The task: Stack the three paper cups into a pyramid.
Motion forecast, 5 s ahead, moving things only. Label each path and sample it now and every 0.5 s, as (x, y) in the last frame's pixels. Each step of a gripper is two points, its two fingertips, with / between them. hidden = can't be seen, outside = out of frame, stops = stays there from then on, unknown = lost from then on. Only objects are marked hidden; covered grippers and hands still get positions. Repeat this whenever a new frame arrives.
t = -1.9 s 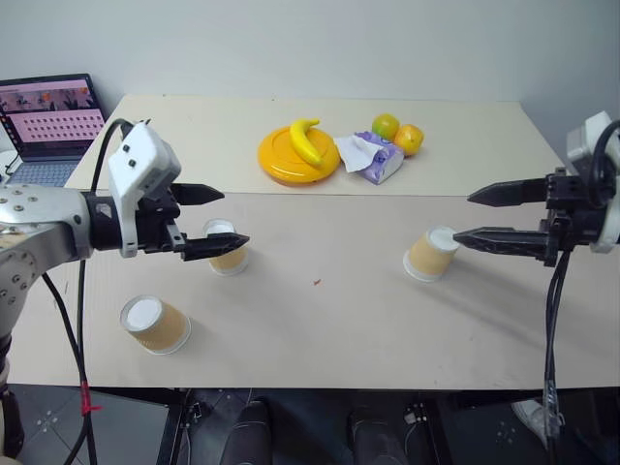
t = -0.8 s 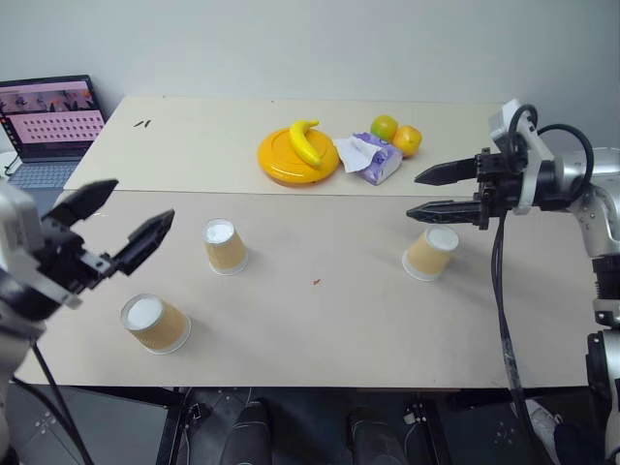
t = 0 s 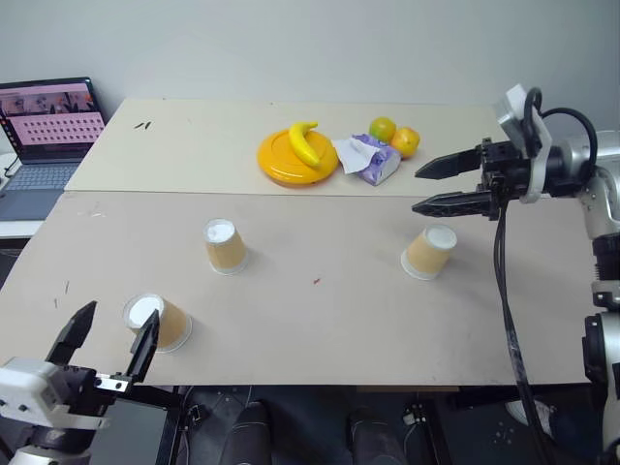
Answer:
tan paper cup: (156, 325) (156, 325) (165, 318) (151, 326) (153, 325) (153, 325) (154, 323) (165, 319) (227, 285) (289, 259) (328, 262)
left gripper: (96, 301)/(157, 309) (86, 324)/(144, 323) (107, 313)/(164, 317) (101, 305)/(160, 311) (111, 309)/(168, 313) (117, 316)/(173, 315) (131, 298)/(183, 301) (150, 288)/(188, 293) (229, 253)/(258, 277) (305, 227)/(320, 265) (354, 235)/(358, 271)
right gripper: (415, 175)/(412, 208) (401, 171)/(410, 205) (379, 178)/(393, 220) (396, 177)/(405, 214) (399, 181)/(409, 218) (398, 181)/(407, 220) (401, 184)/(408, 221) (405, 181)/(410, 220) (411, 195)/(412, 234) (409, 211)/(401, 251) (409, 216)/(397, 261)

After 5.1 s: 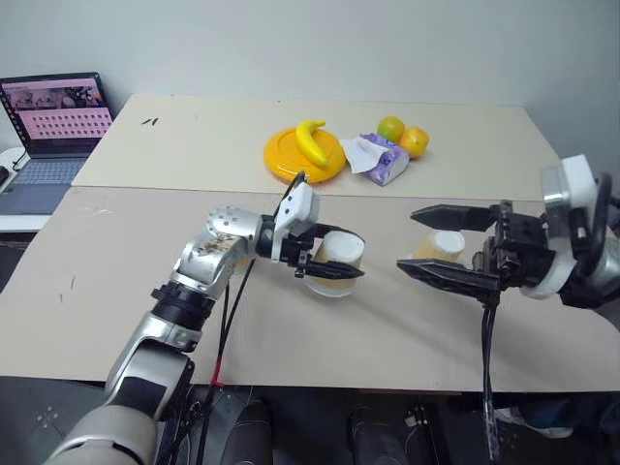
tan paper cup: (335, 264) (347, 265) (355, 264) (355, 269) stops
tan paper cup: (227, 246) (227, 246) (227, 246) (227, 246) (227, 246) (227, 246) (227, 246) (227, 246) (230, 245) (241, 232) (286, 267)
left gripper: (362, 238)/(365, 273) (371, 242)/(375, 274) (377, 239)/(385, 269) (367, 210)/(380, 245) (342, 128)/(364, 172) (271, 122)/(306, 160) (192, 199)/(238, 217) (207, 235)/(248, 247) (213, 221)/(253, 232) (226, 206)/(259, 223) (281, 237)/(302, 267)
right gripper: (410, 216)/(396, 263) (420, 206)/(403, 256) (436, 224)/(422, 274) (447, 224)/(433, 273) (450, 211)/(437, 259) (448, 197)/(439, 242) (430, 187)/(426, 226) (442, 189)/(437, 229) (452, 184)/(445, 225) (453, 192)/(444, 231) (461, 199)/(448, 238)

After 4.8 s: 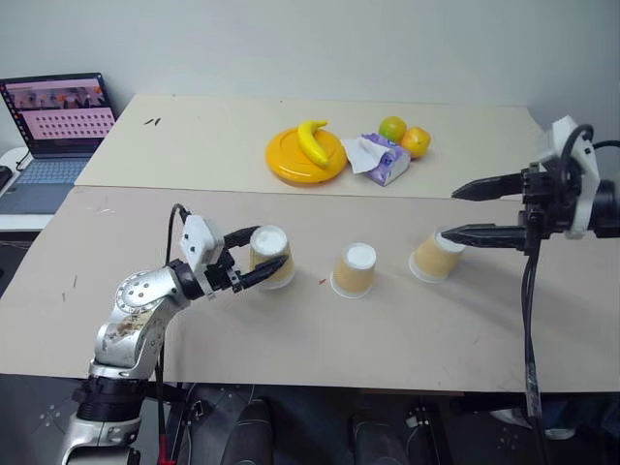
tan paper cup: (271, 257) (307, 282) (313, 276) (314, 271) stops
tan paper cup: (432, 254) (432, 254) (432, 254) (432, 254) (432, 254) (432, 254) (432, 254) (431, 252) (434, 250) (416, 223) (373, 214)
left gripper: (263, 227)/(289, 256) (306, 252)/(323, 285) (313, 247)/(329, 280) (318, 242)/(333, 280) (313, 222)/(328, 263) (311, 183)/(329, 225) (314, 151)/(335, 189) (312, 146)/(335, 185) (298, 146)/(323, 185) (282, 182)/(301, 224) (280, 204)/(295, 249)
right gripper: (451, 196)/(440, 234) (476, 203)/(459, 244) (495, 204)/(475, 246) (502, 204)/(480, 246) (499, 203)/(478, 245) (494, 215)/(470, 250) (468, 242)/(441, 266) (451, 230)/(425, 253) (442, 221)/(420, 241) (415, 188)/(399, 214) (369, 174)/(355, 206)

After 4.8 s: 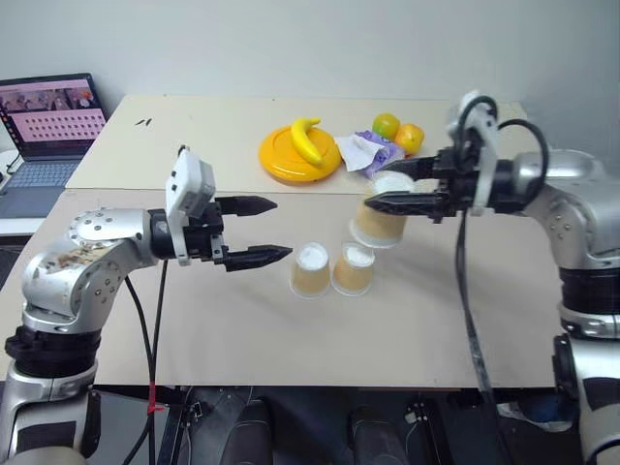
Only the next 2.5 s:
tan paper cup: (382, 210) (360, 221) (339, 232) (338, 236) stops
left gripper: (278, 205)/(294, 250) (282, 202)/(298, 247) (286, 200)/(303, 244) (289, 200)/(306, 244) (292, 200)/(310, 244) (281, 206)/(296, 250)
right gripper: (379, 170)/(363, 201) (356, 182)/(341, 212) (332, 194)/(320, 223) (343, 179)/(331, 212) (361, 158)/(348, 197) (417, 167)/(404, 207)

